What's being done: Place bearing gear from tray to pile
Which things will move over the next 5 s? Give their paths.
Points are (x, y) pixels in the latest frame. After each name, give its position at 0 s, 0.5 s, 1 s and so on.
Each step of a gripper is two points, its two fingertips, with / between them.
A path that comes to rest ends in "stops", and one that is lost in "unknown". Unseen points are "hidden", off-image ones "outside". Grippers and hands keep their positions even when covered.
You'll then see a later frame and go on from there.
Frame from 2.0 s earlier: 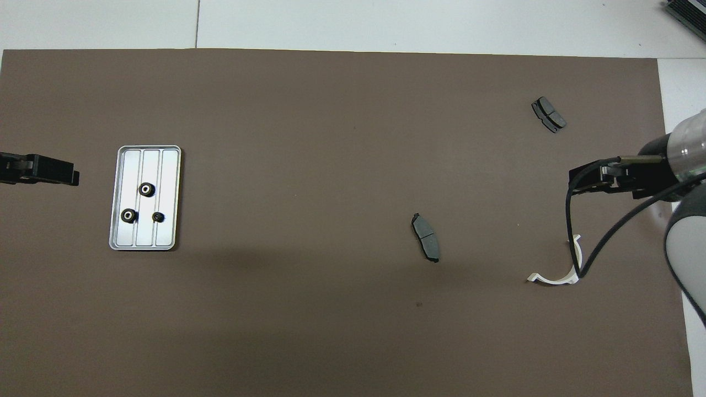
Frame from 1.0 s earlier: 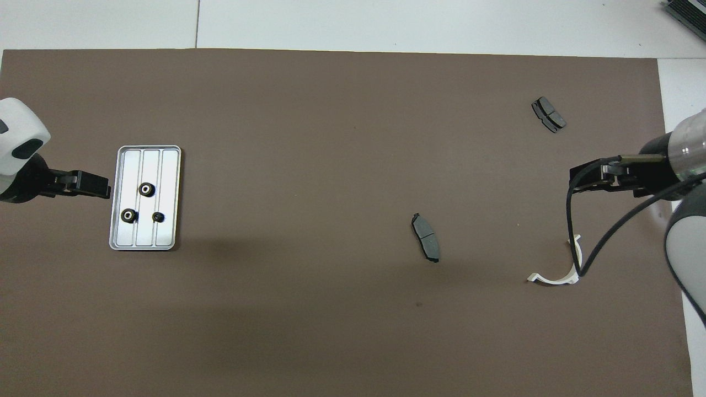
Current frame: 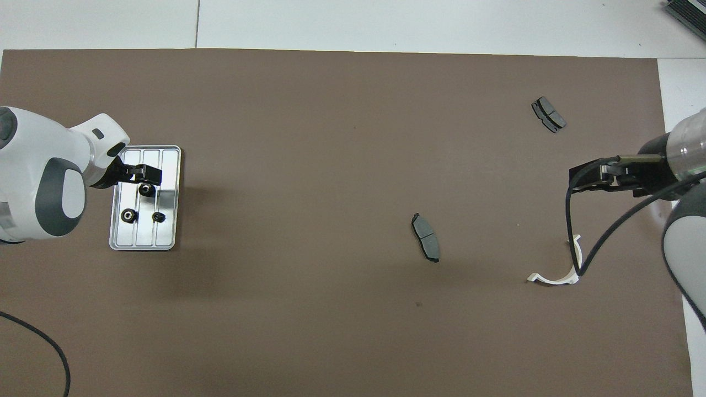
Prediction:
black bearing gear: (147, 190) (147, 190) (147, 190) (147, 190) (147, 187) (177, 178) (241, 186) hidden hidden (334, 213) (334, 213)
robot's left gripper: (155, 179)/(116, 179) (156, 181)/(119, 182) (151, 184)/(130, 185) (149, 185)/(134, 186) (149, 183)/(135, 184) (170, 168)/(155, 170) (248, 178)/(234, 183) (309, 189)/(295, 194) (336, 204)/(322, 208) (340, 195)/(303, 208) (272, 175)/(233, 187)
robot's right gripper: (633, 189)/(573, 187) (633, 190)/(573, 187) (633, 190)/(573, 187) (633, 190)/(573, 187) (633, 190)/(573, 187) (633, 190)/(573, 187) (638, 190)/(579, 187) (636, 188)/(576, 185) (609, 186)/(554, 183) (532, 180)/(481, 176) (444, 186)/(400, 182)

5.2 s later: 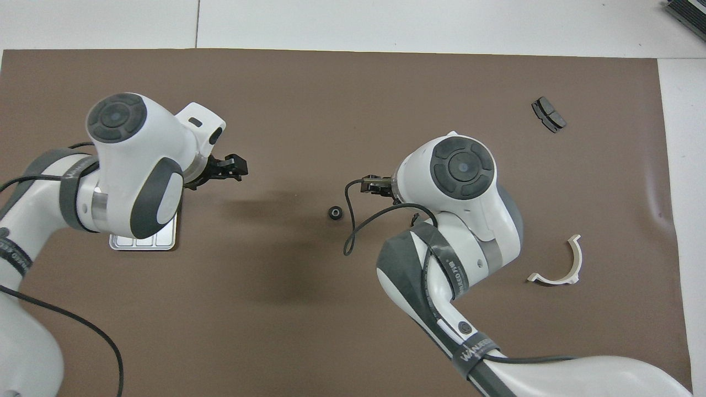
small black bearing gear: hidden (158, 217) (158, 217) (158, 217) (158, 217) (158, 217) (158, 217) (157, 216) (155, 201) (172, 191) (245, 193)
robot's left gripper: (237, 175)/(196, 183) (176, 192)/(138, 195) (168, 207)/(133, 210) (169, 209)/(140, 212) (169, 206)/(141, 209) (166, 208)/(143, 210) (161, 208)/(147, 209) (158, 208)/(151, 209) (152, 192)/(144, 193) (194, 181)/(186, 183) (276, 180)/(268, 183)
robot's right gripper: (420, 193)/(377, 189) (378, 201)/(339, 198) (364, 201)/(326, 198) (357, 209)/(322, 207) (347, 211)/(328, 209) (347, 206)/(334, 205) (414, 163)/(399, 161) (489, 164)/(475, 163) (530, 176)/(516, 176) (542, 168)/(505, 169) (536, 158)/(496, 154)

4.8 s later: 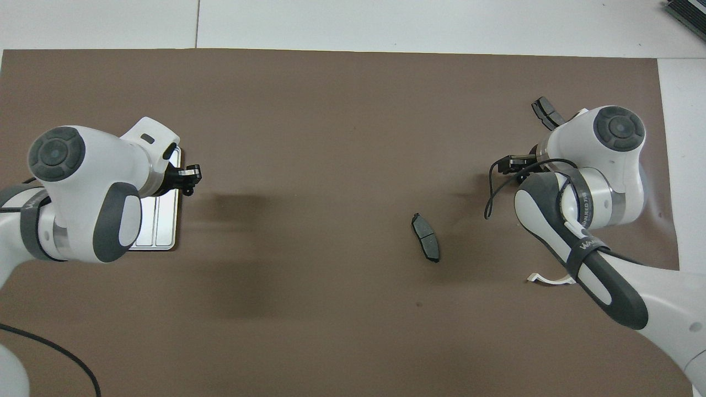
small black bearing gear: (188, 191) (313, 195) hidden (332, 205) (332, 205) (332, 205) hidden hidden hidden hidden hidden
black bearing gear: hidden (129, 215) (129, 215) (129, 215) hidden (129, 215) (129, 215) (129, 215) (129, 215) (142, 214) (147, 212)
robot's left gripper: (236, 181)/(228, 184) (318, 187)/(311, 190) (348, 193)/(318, 203) (303, 176)/(274, 189) (209, 168)/(177, 177) (149, 192)/(117, 197) (142, 212)/(111, 217) (145, 215)/(117, 219) (143, 211)/(119, 214) (152, 205)/(130, 210) (153, 204)/(138, 208)
robot's right gripper: (542, 159)/(503, 157) (540, 162)/(496, 158) (557, 179)/(508, 175) (544, 186)/(494, 183) (449, 196)/(404, 191) (395, 191)/(353, 185) (360, 200)/(322, 196) (344, 203)/(316, 201) (347, 202)/(324, 200) (340, 203)/(326, 202) (339, 194)/(330, 194)

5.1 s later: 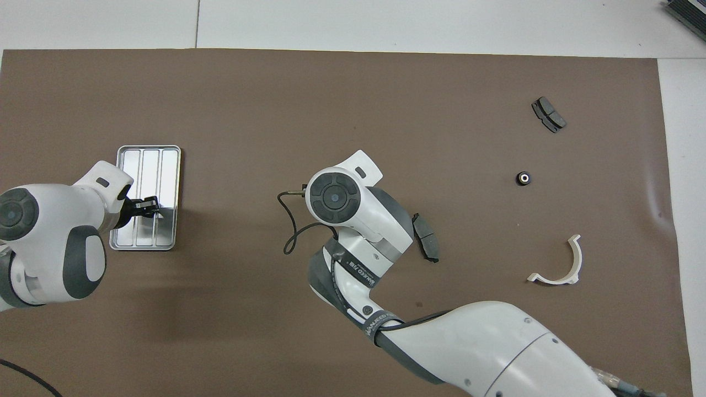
black bearing gear: (148, 212) (156, 200) (191, 193) (259, 198) (309, 205) (330, 208) (330, 208) (330, 208) hidden hidden hidden
robot's left gripper: (153, 204)/(139, 208) (156, 194)/(142, 198) (211, 183)/(197, 188) (301, 194)/(288, 202) (337, 196)/(322, 203) (315, 178)/(288, 193) (194, 157)/(149, 171) (112, 160)/(61, 165) (122, 151)/(70, 154) (107, 139)/(51, 141) (99, 143)/(41, 145)
robot's right gripper: (342, 191)/(333, 190) (428, 135)/(418, 134) (469, 134)/(460, 132) (482, 133)/(457, 127) (499, 134)/(458, 126) (473, 154)/(429, 146) (421, 177)/(377, 173) (376, 200)/(334, 199) (356, 206)/(318, 205) (346, 203)/(314, 203) (344, 210)/(317, 210)

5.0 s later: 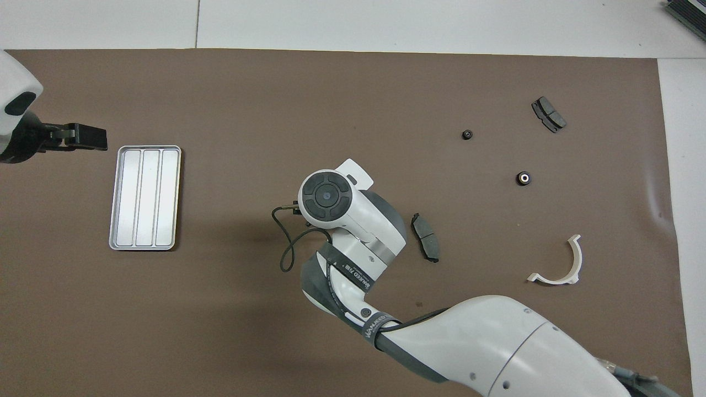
robot's left gripper: (99, 143)/(41, 145) (102, 145)/(44, 147) (107, 146)/(48, 148) (111, 150)/(52, 151) (112, 156)/(54, 157) (111, 157)/(53, 157) (104, 156)/(46, 158) (109, 156)/(51, 159) (108, 157)/(53, 162) (104, 157)/(50, 163) (90, 157)/(34, 164)
robot's right gripper: (344, 210)/(316, 210) (338, 209)/(324, 210) (364, 187)/(350, 187) (443, 181)/(428, 181) (486, 199)/(472, 200) (498, 202)/(475, 204) (522, 169)/(481, 171) (581, 141)/(531, 139) (635, 159)/(578, 152) (658, 192)/(598, 184) (659, 197)/(598, 191)

